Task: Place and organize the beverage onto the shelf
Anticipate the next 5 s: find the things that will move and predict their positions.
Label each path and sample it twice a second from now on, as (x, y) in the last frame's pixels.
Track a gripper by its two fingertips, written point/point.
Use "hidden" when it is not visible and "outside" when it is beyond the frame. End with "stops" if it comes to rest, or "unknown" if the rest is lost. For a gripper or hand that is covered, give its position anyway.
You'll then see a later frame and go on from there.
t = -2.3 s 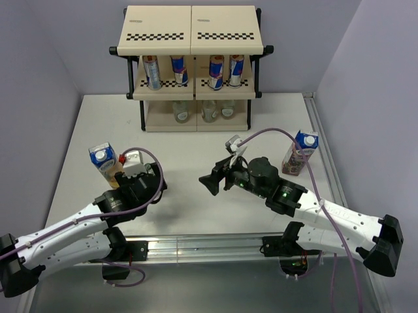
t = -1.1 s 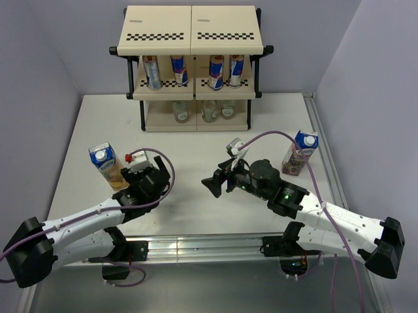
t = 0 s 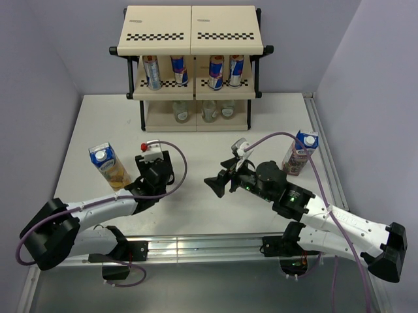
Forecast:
robot's left gripper: (147, 160)/(163, 157) (145, 129)/(160, 126) (145, 113)/(160, 110) (148, 112)/(162, 110) (149, 107)/(163, 105) (149, 106)/(164, 103) (150, 104)/(164, 102) (150, 103)/(165, 101) stops
robot's right gripper: (205, 179)/(220, 163) (209, 178)/(225, 162) (213, 178)/(230, 162) (215, 177)/(232, 161) (216, 178)/(232, 162) (215, 179)/(231, 163) stops

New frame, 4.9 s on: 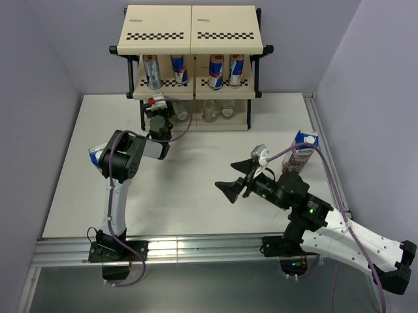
robot's left gripper: (151, 101)/(164, 98) (150, 102)/(165, 98) (146, 104)/(165, 100) (145, 106)/(164, 101) (146, 107)/(166, 104) (146, 109)/(166, 105) (146, 111)/(166, 106) (147, 114)/(166, 109) (147, 119)/(167, 113) (146, 120)/(165, 112) (147, 131)/(167, 116)

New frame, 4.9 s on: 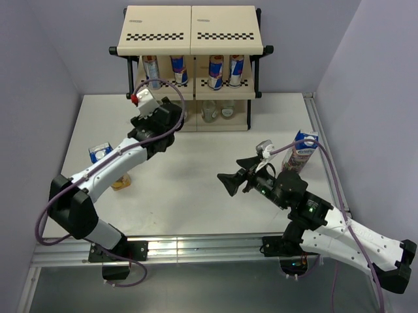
purple grape juice carton: (299, 153) (299, 153) (299, 153) (299, 153) (299, 153) (298, 152) (283, 151) (257, 148) (229, 144) (216, 141) (209, 135)
robot's left gripper: (150, 128)/(170, 115) (116, 162)/(138, 145) (131, 167)/(155, 161) (157, 167)/(180, 169) (159, 167)/(181, 171) (159, 167)/(180, 172) (157, 166)/(178, 171) (184, 163)/(201, 169) (218, 168)/(220, 186) (230, 172)/(228, 190) (231, 163)/(231, 184)
robot's right gripper: (218, 174)/(235, 161) (209, 169)/(229, 161) (276, 145)/(300, 154) (296, 146)/(321, 154) (292, 144)/(315, 150) (290, 151)/(309, 156) (278, 154)/(293, 154) (245, 131)/(260, 127) (224, 146)/(230, 136) (210, 153)/(213, 142) (204, 149)/(207, 135)

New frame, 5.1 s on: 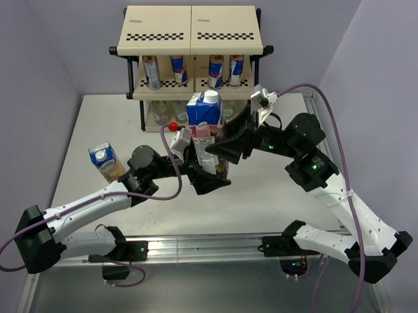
purple grape juice carton: (208, 134) (207, 134) (219, 121) (236, 63) (246, 8) (247, 10) (246, 11) (241, 12) stops
robot's left gripper: (230, 159)/(231, 182) (215, 150)/(225, 166) (192, 139)/(209, 148) (152, 141)/(175, 142) (130, 146)/(155, 145) (131, 150)/(157, 149) (130, 151)/(155, 151) stops
robot's right gripper: (205, 147)/(208, 133) (203, 141)/(212, 129) (213, 129)/(225, 120) (227, 67)/(245, 61) outside outside outside outside outside (230, 0)/outside (229, 3)/outside

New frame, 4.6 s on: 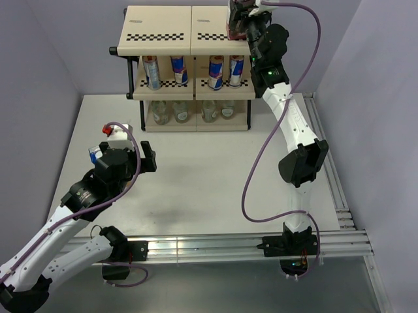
yellow juice carton: (110, 167) (110, 167) (110, 167) (110, 167) (110, 167) (110, 167) (110, 167) (119, 169) (128, 170) (161, 159) (215, 139)
robot's left gripper: (127, 153)/(153, 152) (127, 153)/(153, 153) (128, 153)/(153, 153) (128, 152)/(153, 152) (124, 152)/(150, 150) (85, 155)/(110, 139) (74, 167)/(99, 152) (78, 171)/(105, 160) (81, 169)/(108, 159) (114, 158)/(139, 155) (188, 142)/(207, 157)
robot's right gripper: (231, 0)/outside (229, 4)/outside (228, 6)/(250, 1) (227, 16)/(251, 10) (234, 19)/(261, 12) (199, 86)/(219, 67) (137, 172)/(140, 152) (111, 167)/(110, 146) (101, 169)/(99, 155) (147, 154)/(157, 143) (205, 114)/(222, 108)

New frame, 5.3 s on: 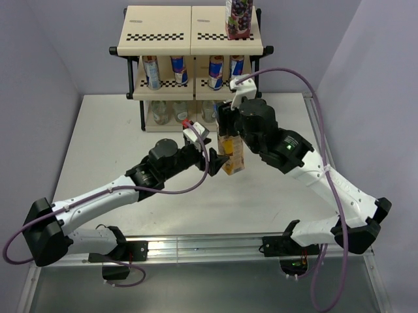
yellow juice carton: (231, 138) (234, 139) (229, 136) (216, 130) (196, 99) (171, 49) (151, 15) (151, 13) (149, 12) (151, 11) (153, 9)
robot's left gripper: (210, 140)/(228, 156) (228, 141)/(242, 159) (232, 145)/(240, 153) (207, 148)/(218, 155) (194, 79)/(209, 84) (165, 39)/(182, 42) (142, 17)/(158, 18) (138, 9)/(154, 11) (142, 9)/(157, 12) (143, 8)/(160, 12) (143, 7)/(161, 10)
robot's right gripper: (218, 116)/(236, 110) (224, 118)/(242, 112) (221, 120)/(242, 112) (254, 94)/(283, 92) (269, 121)/(295, 125) (262, 136)/(287, 139) (260, 142)/(284, 144) (258, 145)/(282, 148) (255, 148)/(278, 150) (253, 149)/(276, 150) (252, 151)/(275, 151)

